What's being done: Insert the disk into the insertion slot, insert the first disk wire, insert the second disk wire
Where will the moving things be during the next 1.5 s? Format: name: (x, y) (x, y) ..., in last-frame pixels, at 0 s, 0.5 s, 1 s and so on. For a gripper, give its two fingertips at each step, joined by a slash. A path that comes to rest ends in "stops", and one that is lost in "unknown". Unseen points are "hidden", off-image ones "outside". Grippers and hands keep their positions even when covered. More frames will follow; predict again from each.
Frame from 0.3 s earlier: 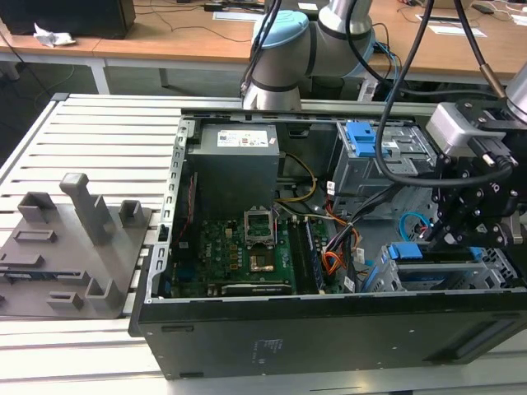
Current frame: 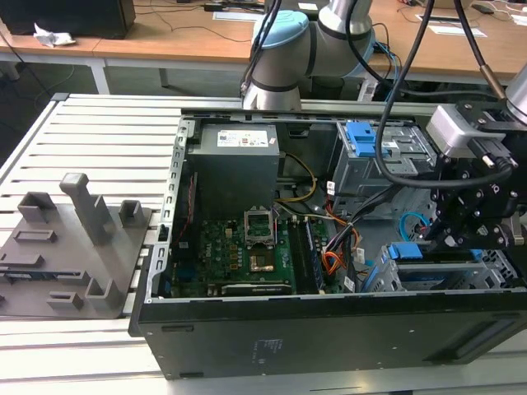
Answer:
gripper: (432, 237)/(437, 247) (441, 224)/(446, 233) (445, 224)/(445, 225) (440, 224)/(440, 225)

